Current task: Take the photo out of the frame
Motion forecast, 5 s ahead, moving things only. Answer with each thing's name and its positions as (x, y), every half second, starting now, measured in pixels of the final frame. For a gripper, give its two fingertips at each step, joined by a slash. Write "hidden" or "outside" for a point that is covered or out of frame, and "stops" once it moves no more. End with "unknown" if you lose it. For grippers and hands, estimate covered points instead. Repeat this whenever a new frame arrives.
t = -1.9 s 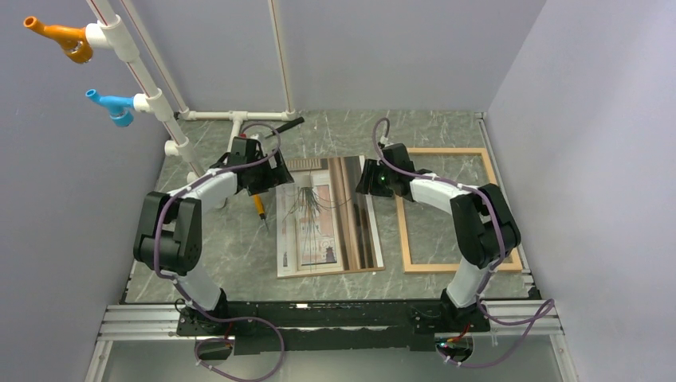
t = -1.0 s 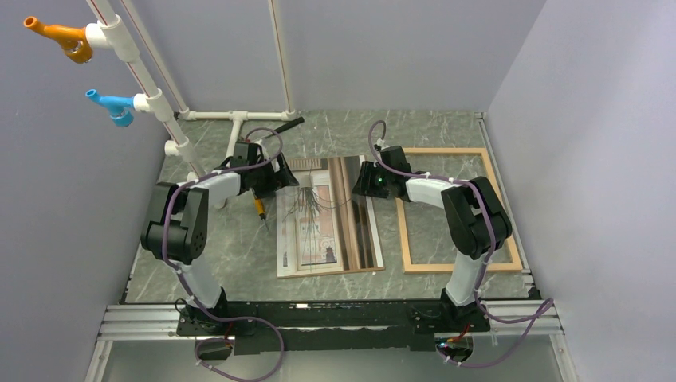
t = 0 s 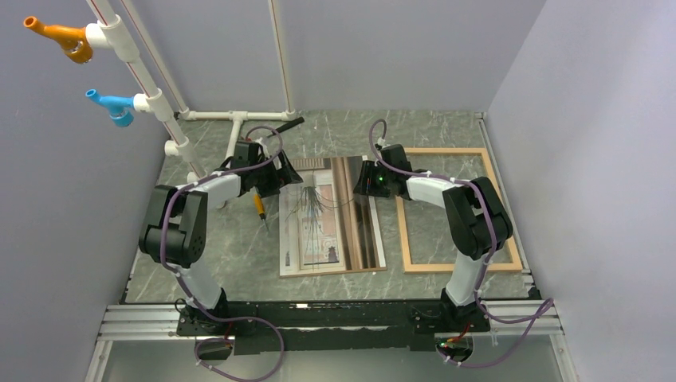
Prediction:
robot's left gripper: (281, 191)/(302, 180) (286, 189)/(306, 178) (281, 192)/(303, 183) (275, 194)/(299, 186) (280, 197)/(303, 189) (281, 189)/(304, 181) (283, 194)/(300, 186) (283, 195)/(293, 189) (281, 196)/(290, 191) stops
robot's right gripper: (355, 192)/(367, 193) (360, 190)/(381, 192) (359, 192)/(380, 193) (358, 194)/(378, 195) (357, 192)/(378, 193) stops

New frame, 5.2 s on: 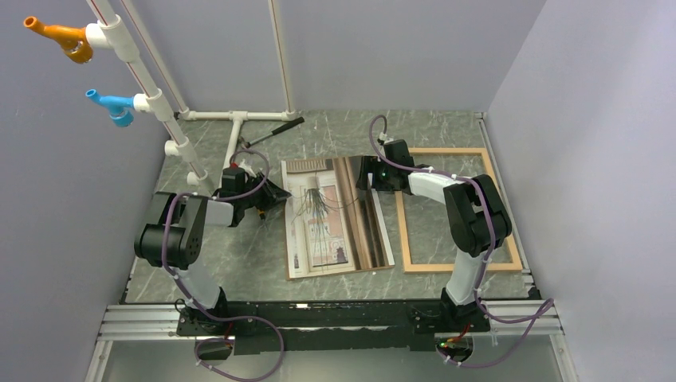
robot's left gripper: (287, 197)/(290, 194) (284, 199)/(290, 194) (275, 216)/(296, 207) (273, 241)/(295, 232) (278, 236)/(300, 227) (285, 228)/(305, 222) (283, 226)/(304, 220) (273, 230)/(298, 224) (269, 233)/(296, 230) (309, 231)/(333, 229) (313, 235)/(337, 231)
robot's right gripper: (356, 187)/(377, 188) (356, 187)/(376, 187) (355, 186)/(375, 187) (355, 188)/(376, 189) (365, 199)/(389, 199) (363, 200)/(384, 202) (364, 198)/(380, 202) (367, 204)/(385, 208) (376, 233)/(395, 235) (377, 246)/(396, 248) (375, 249)/(392, 251)

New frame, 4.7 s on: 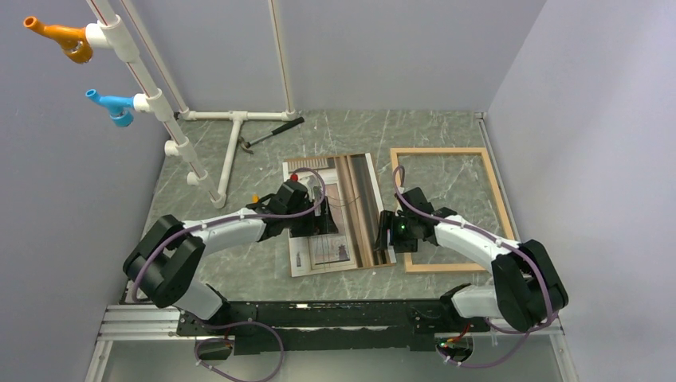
printed photo of a plant: (336, 214) (336, 214) (336, 214) (336, 214) (334, 213) (333, 213) (337, 209) (356, 196) (381, 182) (379, 160) (351, 189)
robot's left gripper: (313, 233)/(337, 230) (314, 234)/(337, 231) (314, 233)/(338, 230) (310, 233)/(335, 230) (277, 219)/(304, 214) (273, 221)/(300, 217) (278, 220)/(305, 215) (284, 217)/(310, 211) (285, 217)/(310, 211) (285, 219)/(311, 213) (276, 217)/(303, 211)
robot's right gripper: (375, 248)/(393, 250) (374, 247)/(390, 250) (377, 251)/(386, 254) (383, 251)/(383, 251) (383, 246)/(383, 246) (382, 243)/(382, 243) (385, 232)/(385, 232) (394, 207)/(394, 207) (404, 173)/(404, 173) (384, 135)/(384, 135) (391, 167)/(391, 167)

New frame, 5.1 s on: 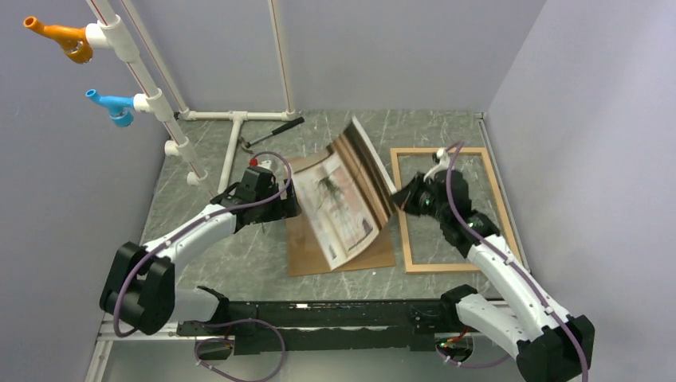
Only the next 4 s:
printed photo of a plant: (344, 196) (346, 210) (342, 210) (339, 210) stops
robot's left gripper: (273, 216)/(300, 211) (271, 213)/(298, 208) (280, 216)/(306, 210) (283, 215)/(309, 209) (284, 213)/(310, 207) (284, 213)/(310, 207) (280, 201)/(307, 198) (250, 166)/(277, 182) (170, 182)/(206, 201)
robot's right gripper: (392, 194)/(392, 194) (404, 220)/(404, 220) (393, 224)/(393, 224) (391, 232)/(391, 232) (385, 237)/(387, 238) (380, 238)/(389, 244) (387, 217)/(416, 226) (419, 177)/(454, 181) (447, 177)/(482, 180)

